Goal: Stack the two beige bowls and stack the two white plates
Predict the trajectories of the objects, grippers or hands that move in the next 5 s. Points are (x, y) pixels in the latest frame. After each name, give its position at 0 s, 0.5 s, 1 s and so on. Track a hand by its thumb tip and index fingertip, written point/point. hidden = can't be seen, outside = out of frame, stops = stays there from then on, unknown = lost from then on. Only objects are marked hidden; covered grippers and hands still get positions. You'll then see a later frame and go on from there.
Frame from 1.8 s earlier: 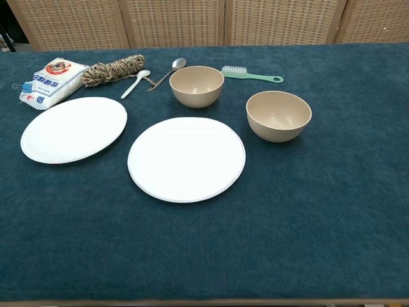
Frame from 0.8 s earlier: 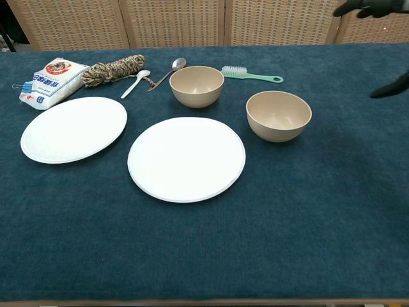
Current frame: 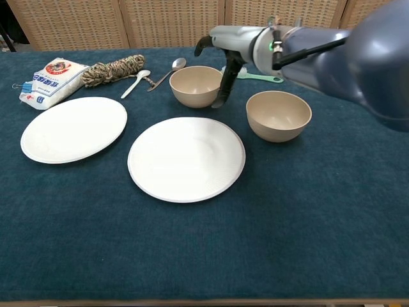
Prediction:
beige bowl: (197, 86) (197, 86) (197, 83) (195, 71) (207, 44) (240, 56) (275, 77) (285, 89) (285, 100) (283, 108) (282, 109)
right robot hand: (213, 107)/(196, 55) (208, 111)/(198, 80) (204, 101)/(202, 90) (201, 88)/(202, 82) (217, 63)/(217, 55) (255, 77)/(255, 69) (293, 99)/(293, 91) (304, 108)/(303, 101) (304, 114)/(302, 106) (304, 117)/(284, 95) (317, 115)/(280, 78)

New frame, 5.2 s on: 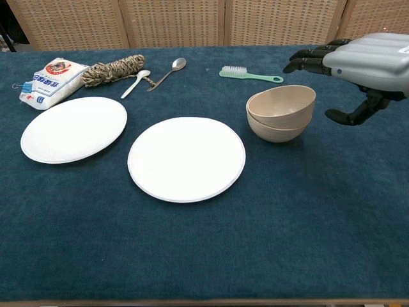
left robot hand: outside outside outside outside outside outside (57, 183)/(105, 100) (106, 193)/(155, 119) (125, 190)/(171, 130) (141, 189)/(184, 138) (148, 190)/(181, 160)
right robot hand: (326, 113)/(284, 72) (353, 141)/(310, 99) (349, 160)/(305, 114) (346, 136)/(304, 91) outside outside outside outside outside outside outside

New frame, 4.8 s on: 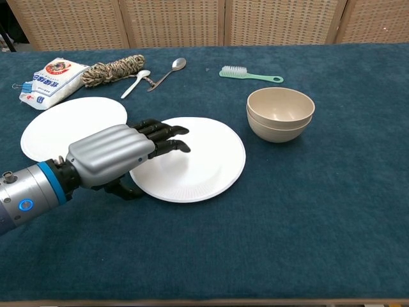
white plate: (187, 160) (187, 159) (186, 145) (172, 114) (128, 71) (80, 46) (72, 76) (65, 104) (68, 119) (70, 129) (70, 129)
left robot hand: (146, 191)/(189, 151) (151, 187)/(169, 173) (151, 159)/(161, 153) (137, 104)/(144, 102) (92, 53)/(98, 45) (43, 30)/(48, 18) (38, 67)/(44, 61) (19, 107)/(30, 92) (7, 126)/(19, 81) (0, 151)/(23, 87) (15, 179)/(52, 112)

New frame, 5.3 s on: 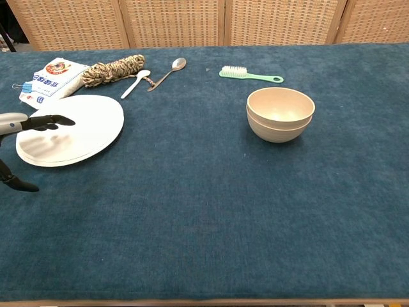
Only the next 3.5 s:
left robot hand: (38, 189)/(74, 123) (41, 198)/(80, 132) (39, 205)/(82, 138) (34, 215)/(82, 145) (31, 222)/(83, 150) (25, 212)/(77, 138) (19, 194)/(68, 118) outside

